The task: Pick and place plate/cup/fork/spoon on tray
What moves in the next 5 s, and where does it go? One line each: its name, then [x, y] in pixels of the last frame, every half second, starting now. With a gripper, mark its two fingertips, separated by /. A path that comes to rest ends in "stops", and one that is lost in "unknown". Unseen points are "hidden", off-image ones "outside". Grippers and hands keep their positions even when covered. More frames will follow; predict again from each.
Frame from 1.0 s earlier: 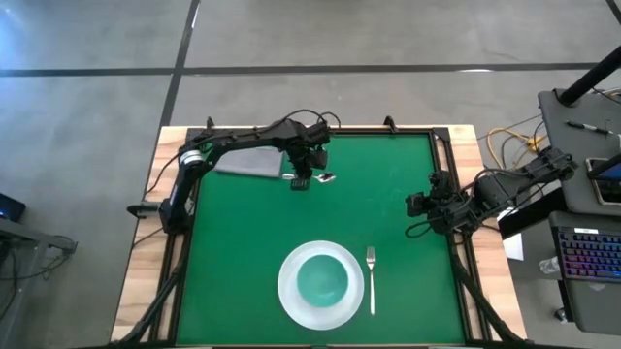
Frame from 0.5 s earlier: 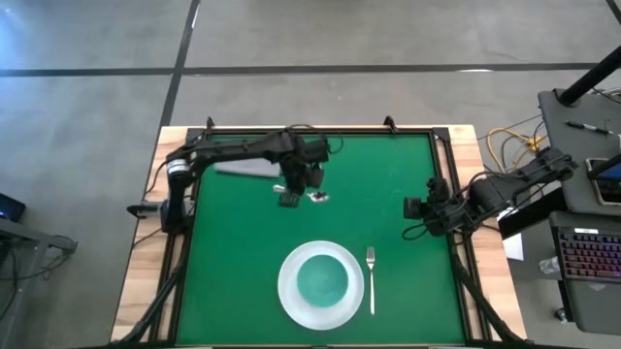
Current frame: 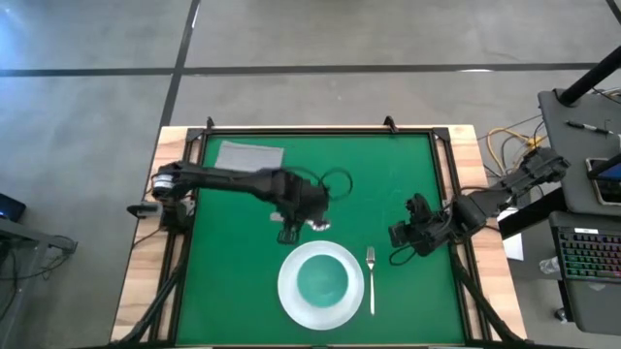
metal spoon: [301, 221] [298, 261] [305, 279] [305, 280] [308, 280] stops
robot's left gripper: [301, 220]/[301, 220] [299, 265]/[299, 265] [305, 279]/[305, 279] [305, 280]/[305, 281] [308, 280]/[308, 283] [313, 273]/[313, 276] [330, 315]/[326, 318] [326, 278]/[322, 280] [275, 190]/[274, 193] [244, 200]/[243, 203] [234, 200]/[233, 202]
robot's right gripper: [392, 231]/[398, 229] [392, 231]/[397, 230] [391, 230]/[395, 229] [391, 232]/[395, 231] [391, 234]/[396, 232] [384, 247]/[386, 242] [393, 276]/[390, 269] [402, 281]/[395, 275] [423, 219]/[419, 214] [426, 209]/[423, 204] [418, 208]/[415, 203]

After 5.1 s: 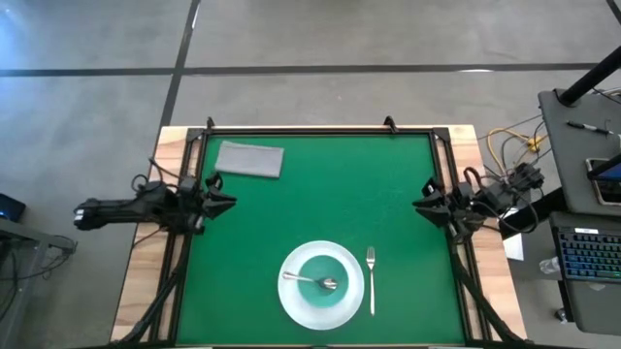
robot's right gripper: [416, 208]/[414, 203] [404, 202]/[403, 198] stops

